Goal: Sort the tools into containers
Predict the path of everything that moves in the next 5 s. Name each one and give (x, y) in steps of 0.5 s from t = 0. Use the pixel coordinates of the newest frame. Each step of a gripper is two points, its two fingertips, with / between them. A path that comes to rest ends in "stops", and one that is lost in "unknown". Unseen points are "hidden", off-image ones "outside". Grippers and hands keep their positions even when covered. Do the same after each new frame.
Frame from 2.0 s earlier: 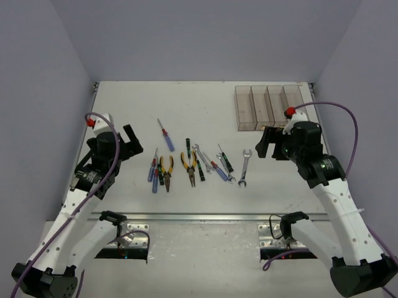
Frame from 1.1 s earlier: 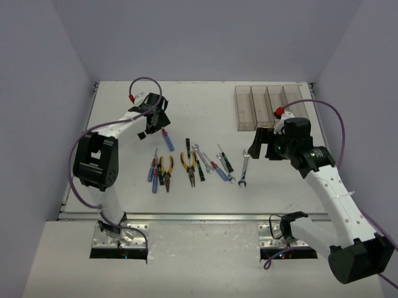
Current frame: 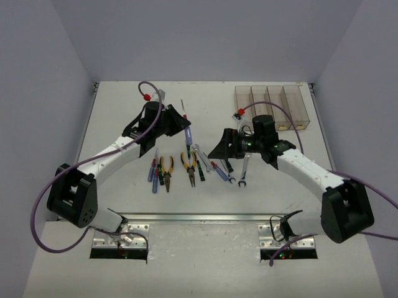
blue and red screwdriver: (186, 125) (203, 134) (215, 115) (239, 112) (240, 111) hidden hidden hidden (239, 111) hidden hidden
blue and red screwdriver: (152, 167) (152, 167) (152, 167) (152, 167) (152, 167) (152, 167) (148, 166) (147, 162) (176, 139) (189, 141) (199, 129)
robot's left gripper: (187, 124)/(189, 123) (204, 133)/(205, 132) (167, 123)/(188, 116) (136, 141)/(160, 140) (136, 151)/(159, 151) (140, 171)/(151, 168) (141, 174)/(149, 171) (145, 168)/(147, 167) (178, 143)/(180, 143) (190, 148)/(192, 148) (165, 145)/(183, 142)
robot's right gripper: (209, 155)/(220, 156) (195, 144)/(197, 144) (210, 125)/(213, 125) (244, 112)/(247, 112) (240, 112)/(255, 110) (232, 121)/(246, 119) (223, 132)/(236, 129) (216, 133)/(228, 130) (192, 138)/(199, 138) (184, 135)/(186, 135) (200, 111)/(200, 111)

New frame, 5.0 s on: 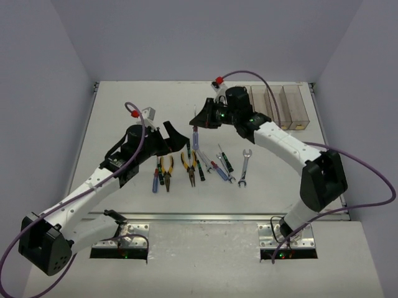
blue and red screwdriver: (195, 131) (246, 101) (249, 109) (250, 112) stops
blue and red screwdriver: (155, 177) (155, 177) (155, 177) (155, 176) (153, 177) (152, 177) (170, 166) (187, 157) (208, 138) (243, 102) (245, 109)
robot's left gripper: (169, 142)/(187, 140) (147, 165)/(168, 161) (141, 173)/(159, 167) (148, 180)/(154, 178) (148, 182)/(156, 179) (153, 180)/(154, 180) (173, 162)/(175, 162) (188, 158)/(190, 158) (171, 151)/(188, 150) (160, 163)/(180, 160) (146, 146)/(168, 145)
robot's right gripper: (192, 122)/(192, 122) (245, 93)/(245, 93) (240, 98)/(254, 98) (230, 101)/(245, 100) (222, 109)/(237, 108) (219, 111)/(233, 110) (192, 132)/(201, 134) (180, 143)/(182, 144) (196, 135)/(196, 135) (250, 82)/(250, 82) (244, 96)/(255, 97)

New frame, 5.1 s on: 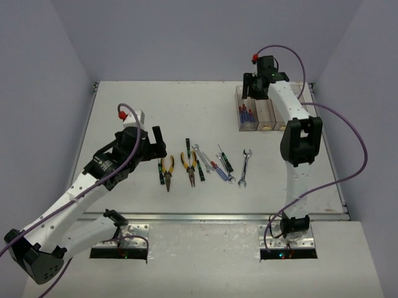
blue and red screwdriver: (216, 168) (216, 168) (217, 168) (218, 164) (226, 133) (246, 104) (244, 112) hidden (244, 112) stops
small black and green screwdriver: (226, 160) (226, 160) (226, 160) (226, 160) (226, 160) (226, 160) (226, 160) (226, 160) (227, 160) (230, 156) (245, 135)
robot's left gripper: (140, 146)/(164, 145) (124, 150)/(148, 146) (128, 151)/(152, 148) (129, 150)/(153, 148) stops
robot's right gripper: (243, 97)/(255, 98) (210, 148)/(216, 145) (214, 167)/(218, 165) (218, 171)/(220, 170) (227, 132)/(229, 132) (245, 101)/(248, 101) (243, 119)/(263, 118) (222, 146)/(232, 144) (225, 161)/(230, 159) (229, 159)/(230, 159) (264, 103)/(265, 103)

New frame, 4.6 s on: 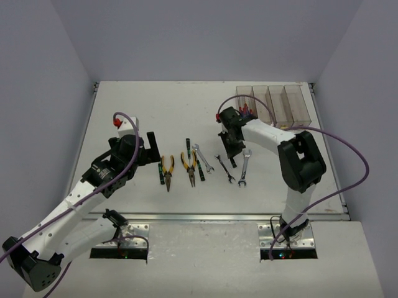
small black and green screwdriver: (230, 156) (248, 131) (261, 114) (264, 114) (264, 114) (264, 114) (264, 114) hidden hidden hidden hidden
small black and green screwdriver: (200, 169) (200, 169) (200, 169) (200, 169) (200, 169) (226, 137) (259, 106) hidden hidden (258, 114) (258, 114)
robot's left gripper: (132, 150)/(156, 149) (132, 151)/(156, 149) (132, 151)/(156, 149) (129, 150)/(153, 148) (130, 150)/(154, 148) (130, 150)/(154, 148) (130, 150)/(154, 148) (138, 151)/(161, 148) (171, 144)/(183, 142) (180, 145)/(184, 144) (182, 140)/(183, 139)
robot's right gripper: (230, 156)/(231, 156) (264, 102)/(265, 102) (252, 110)/(263, 108) (199, 167)/(205, 164) (200, 174)/(203, 173) (211, 156)/(212, 156) (266, 102)/(267, 102) (258, 111)/(270, 109) (233, 153)/(245, 152) (235, 158)/(247, 156) (228, 161)/(239, 159)

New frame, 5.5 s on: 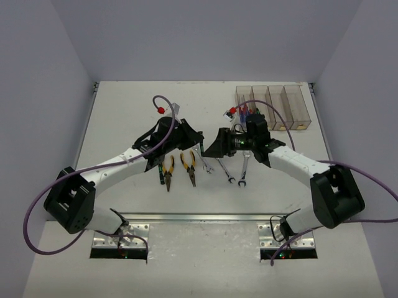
small black and green screwdriver: (201, 145) (214, 139) (237, 121) (259, 106) hidden hidden (259, 106) (259, 106) hidden hidden hidden
small black and green screwdriver: (160, 172) (160, 172) (160, 172) (160, 172) (160, 172) (159, 172) (159, 172) (177, 160) (215, 138) (254, 115) (264, 113)
robot's left gripper: (201, 137)/(202, 137) (194, 140)/(209, 135) (156, 149)/(177, 143) (140, 165)/(161, 159) (149, 169)/(162, 165) (153, 175)/(161, 172) (159, 169)/(160, 169) (173, 153)/(174, 153) (184, 145)/(185, 145) (150, 137)/(171, 130) (123, 148)/(148, 144)
robot's right gripper: (203, 155)/(209, 153) (201, 150)/(202, 150) (259, 100)/(260, 100) (259, 108)/(271, 107) (230, 124)/(242, 121) (229, 138)/(242, 136) (222, 144)/(237, 142) (179, 171)/(188, 165) (178, 160)/(178, 159) (230, 123)/(232, 123) (269, 107)/(272, 107)

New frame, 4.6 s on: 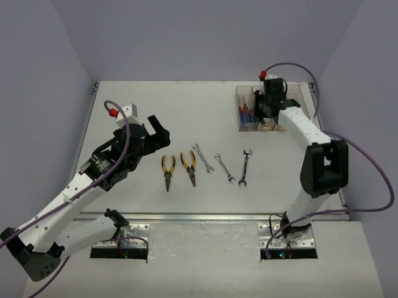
small black and green screwdriver: (261, 110) (265, 113) (268, 115) stops
yellow-handled pliers: (190, 168) (190, 168) (190, 168) (190, 168) (190, 168) (190, 168) (190, 168) (190, 168) (191, 165) (225, 136) (281, 101)
robot's left gripper: (144, 139)/(166, 133) (124, 151)/(148, 147) stops
robot's right gripper: (252, 113)/(255, 113) (268, 107)/(270, 107) (258, 113)/(278, 112) (209, 147)/(226, 143) (190, 156)/(198, 153) (189, 161)/(196, 159) (190, 156)/(198, 154) (190, 158)/(194, 157) (193, 158)/(193, 158) (224, 119)/(225, 119) (296, 83)/(296, 83)

